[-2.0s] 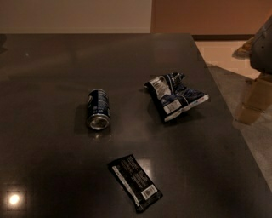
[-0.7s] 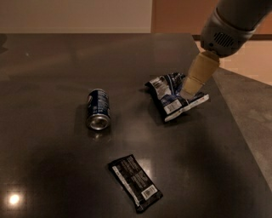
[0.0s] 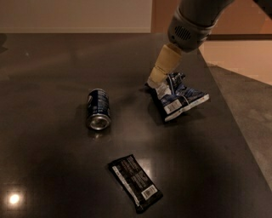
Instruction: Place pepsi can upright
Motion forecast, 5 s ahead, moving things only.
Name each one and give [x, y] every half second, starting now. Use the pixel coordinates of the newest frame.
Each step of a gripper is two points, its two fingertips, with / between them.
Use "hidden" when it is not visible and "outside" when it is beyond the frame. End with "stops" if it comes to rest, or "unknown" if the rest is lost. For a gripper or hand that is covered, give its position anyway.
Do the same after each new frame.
robot gripper: [151, 86]/[190, 44] [134, 87]/[180, 52] [124, 88]/[176, 57] [118, 89]/[174, 61] [113, 87]/[170, 63] [101, 83]/[160, 65] [93, 81]/[152, 67] [78, 88]/[137, 79] [70, 97]/[129, 89] [70, 102]/[124, 95] [74, 103]/[116, 97]

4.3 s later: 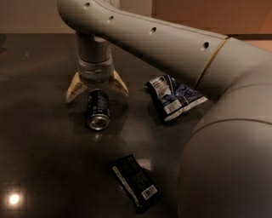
blue Pepsi can: [99, 109] [97, 109] [95, 108] [94, 106] [96, 98] [99, 88] [100, 79] [100, 73] [100, 72] stops
robot gripper: [68, 101]/[127, 95] [72, 103]/[119, 96] [76, 104]/[111, 98] [79, 102]/[106, 96] [79, 95]/[105, 86] [80, 86]/[102, 74] [80, 75]/[98, 62] [81, 68]/[95, 55] [82, 67]/[94, 53] [81, 69]/[91, 55] [80, 71]/[90, 55]

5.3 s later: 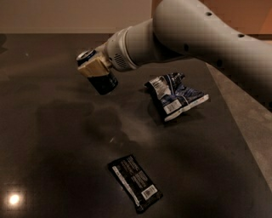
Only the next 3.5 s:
blue Pepsi can: [97, 72] [96, 75] [97, 80] [98, 85] [98, 89] [99, 91] [100, 93] [101, 94]
robot gripper: [80, 71]/[89, 56] [81, 74]/[89, 58] [83, 78]/[91, 62] [85, 82]/[93, 67] [85, 87]/[93, 71] [84, 95]/[101, 69] [83, 103]/[110, 68] [82, 109]/[115, 67]

